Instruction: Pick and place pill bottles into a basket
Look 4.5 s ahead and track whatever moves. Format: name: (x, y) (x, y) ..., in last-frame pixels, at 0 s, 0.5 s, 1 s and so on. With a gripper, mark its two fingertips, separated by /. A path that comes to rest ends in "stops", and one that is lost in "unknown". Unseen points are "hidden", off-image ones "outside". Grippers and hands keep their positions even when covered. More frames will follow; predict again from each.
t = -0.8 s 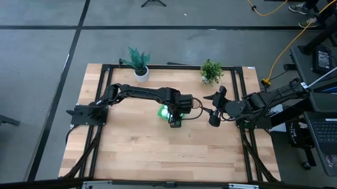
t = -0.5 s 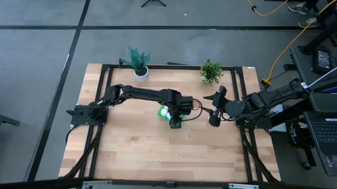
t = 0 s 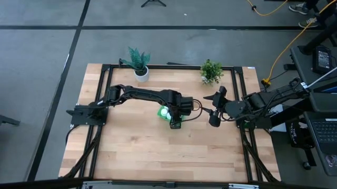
robot's left gripper: (179, 116)/(179, 122) (179, 116)/(179, 122) (177, 113)/(177, 119) (170, 74)/(171, 80) (111, 41)/(118, 44) (144, 83)/(145, 85) (146, 97)/(148, 100) (147, 104)/(148, 108) (139, 108)/(140, 111) (135, 100)/(134, 104)
robot's right gripper: (201, 108)/(203, 98) (201, 108)/(203, 98) (201, 108)/(204, 98) (224, 92)/(227, 83) (239, 83)/(243, 75) (236, 90)/(238, 81) (237, 87)/(239, 79) stops

